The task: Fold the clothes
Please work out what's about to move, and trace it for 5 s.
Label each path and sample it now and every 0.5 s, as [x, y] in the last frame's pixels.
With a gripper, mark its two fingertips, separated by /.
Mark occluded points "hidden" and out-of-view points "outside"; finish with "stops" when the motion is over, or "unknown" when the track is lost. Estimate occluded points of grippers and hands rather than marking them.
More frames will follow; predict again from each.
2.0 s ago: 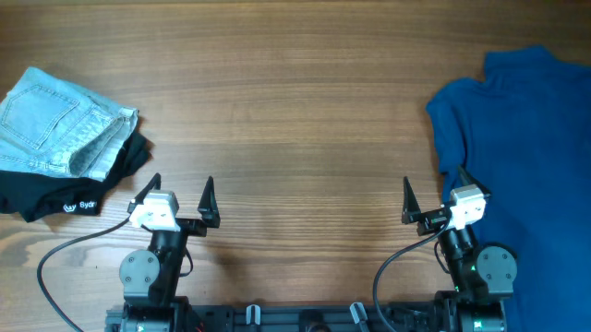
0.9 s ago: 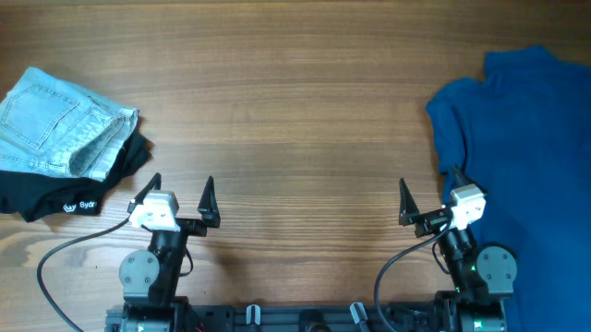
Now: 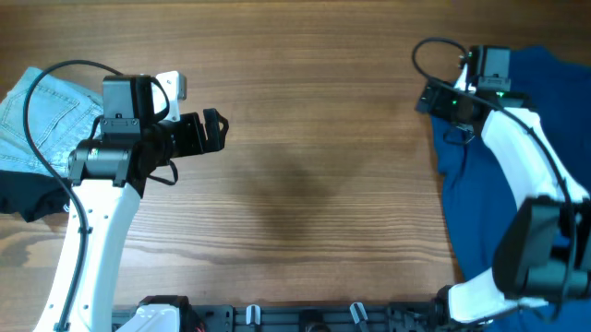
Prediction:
blue t-shirt: [525, 180] [525, 179] [510, 179] [427, 198] [424, 196] [406, 189] [336, 161] [328, 161] [297, 175] [284, 180] [284, 180]
robot's left gripper: [181, 131]/[226, 125] [182, 133]/[227, 127] [183, 141]/[227, 134] [181, 114]/[229, 113] [316, 111]/[348, 131] [321, 119]/[329, 123] [152, 97]/[162, 94] [195, 171]/[220, 163] [146, 229]/[146, 229] [127, 196]/[147, 172] [211, 90]/[236, 88]
robot's right gripper: [422, 98]/[459, 114] [430, 112]/[455, 124] [417, 77]/[418, 77] [323, 116]/[353, 115] [387, 119]/[420, 128] [388, 122]/[421, 133] [391, 120]/[429, 133] [384, 116]/[423, 128] [393, 110]/[435, 124] [367, 113]/[402, 122] [371, 121]/[406, 132]

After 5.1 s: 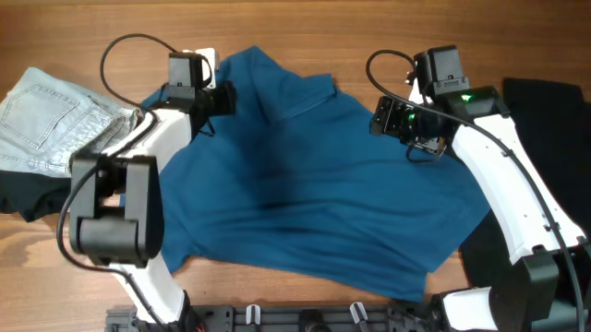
blue t-shirt: [284, 180] [260, 170] [253, 167] [268, 142] [283, 133] [286, 131] [287, 131] [287, 131] [288, 130] [288, 129] [285, 120]
folded light blue jeans: [60, 127] [58, 127] [51, 130] stops
robot's left gripper: [216, 92]/[234, 91] [144, 97]/[144, 97] [109, 64]/[131, 53] [130, 95]/[158, 86] [119, 164]/[150, 149] [170, 222]/[175, 219] [160, 235]/[181, 217] [184, 247]/[184, 247] [173, 227]/[174, 226] [173, 226]/[174, 226] [154, 224]/[154, 224]
robot's right gripper: [371, 124]/[407, 136] [373, 123]/[410, 137] [396, 125]/[425, 138] [421, 42]/[422, 42] [433, 44]/[468, 67] [414, 120]/[449, 144] [413, 129]/[448, 153] [415, 130]/[450, 154] [416, 206]/[438, 225] [423, 222]/[428, 228] [440, 213]/[441, 213]

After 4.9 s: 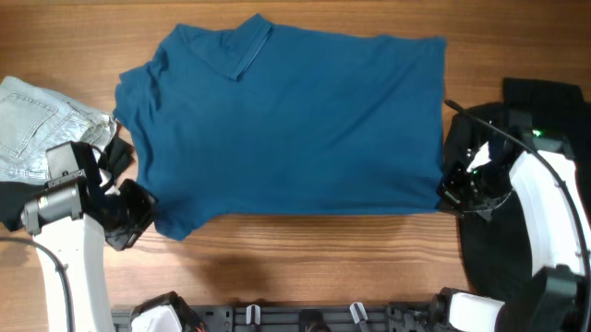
blue t-shirt: [286, 124] [281, 108] [287, 104] [292, 104] [284, 108] [277, 112] [276, 132] [277, 141] stops
robot's left gripper: [154, 217]/[154, 216] [156, 166]/[157, 166] [165, 115]/[166, 114] [175, 106]/[182, 102] [164, 167]/[184, 156] [156, 168]/[156, 167] [144, 197]/[150, 193] [155, 144]/[174, 134] [180, 177]/[188, 173] [203, 129]/[208, 125] [190, 177]/[201, 171]
robot's right gripper: [438, 207]/[438, 207] [447, 152]/[448, 152] [436, 129]/[437, 129] [427, 120]/[439, 138] [412, 167]/[434, 184] [418, 171]/[439, 188] [428, 197]/[440, 205] [430, 121]/[452, 135] stops

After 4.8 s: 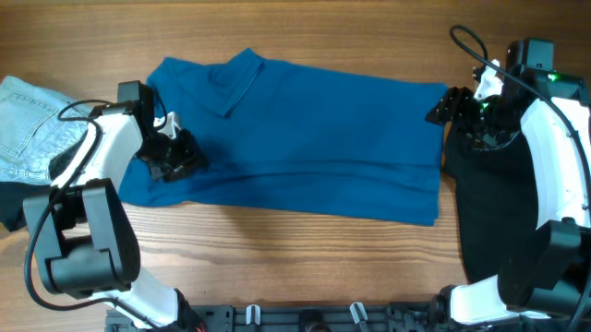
robot's left gripper: [193, 173]/[209, 164] [209, 150]/[210, 150] [199, 154]/[199, 154] [217, 129]/[217, 129] [163, 132]/[163, 132] [207, 83]/[224, 81] [223, 104]/[223, 104] [210, 115]/[224, 113] [216, 108]/[224, 105] [180, 90]/[180, 90] [176, 86]/[176, 86]
robot's right gripper: [426, 118]/[451, 134] [426, 118]/[451, 134] [426, 117]/[451, 133] [427, 113]/[452, 130] [427, 110]/[453, 127] [430, 89]/[456, 106] [429, 89]/[456, 106] [429, 90]/[456, 108] [428, 94]/[456, 112] [438, 68]/[464, 83] [424, 81]/[445, 94]

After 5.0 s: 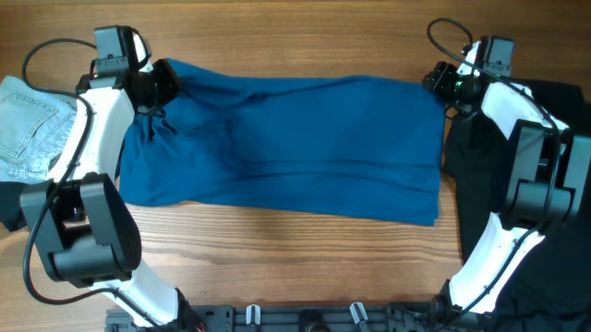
blue t-shirt: [277, 145] [277, 148] [268, 158] [260, 166] stops
robot's left gripper: [176, 86]/[176, 86] [165, 89]/[165, 88] [139, 148]/[139, 148] [123, 164]/[123, 163] [121, 165]/[122, 165] [121, 165]/[121, 165] [119, 166]/[122, 163] [118, 166]/[121, 162] [128, 162]/[132, 158] [158, 153]/[159, 153] [114, 201]/[114, 201]
robot's right gripper: [424, 81]/[445, 94] [439, 84]/[439, 84] [437, 133]/[438, 134] [438, 156]/[443, 158] [419, 170]/[436, 180] [429, 193]/[452, 203] [416, 175]/[432, 183] [431, 201]/[442, 207] [410, 169]/[431, 181] [412, 179]/[440, 197] [408, 176]/[442, 195]

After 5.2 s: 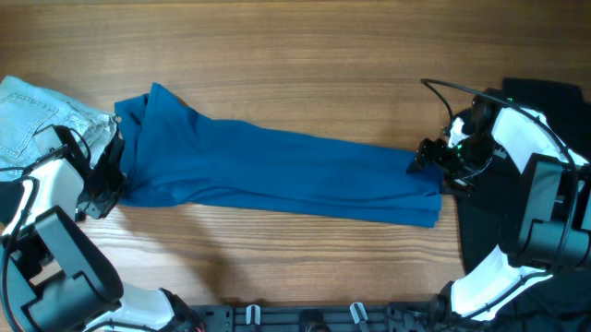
blue t-shirt: [261, 169] [261, 169] [242, 173] [238, 174] [259, 167] [267, 155] [256, 155] [256, 155] [256, 155] [256, 155] [264, 154]
robot's left gripper: [121, 196]/[121, 196] [159, 149]/[159, 149] [129, 176]/[129, 176] [134, 172]/[134, 172] [115, 135]/[117, 134] [116, 138]/[117, 137] [118, 141]/[120, 140] [117, 149]/[122, 144] [139, 151]/[147, 145] [149, 172]/[172, 154] [194, 153]/[206, 148]
robot's right gripper: [408, 172]/[439, 191] [417, 128]/[448, 145] [414, 139]/[447, 159] [387, 181]/[411, 201] [397, 196]/[398, 197] [415, 123]/[417, 124] [299, 140]/[302, 140] [302, 131]/[317, 132] [281, 159]/[283, 159] [315, 142]/[320, 142] [320, 140]/[326, 141]

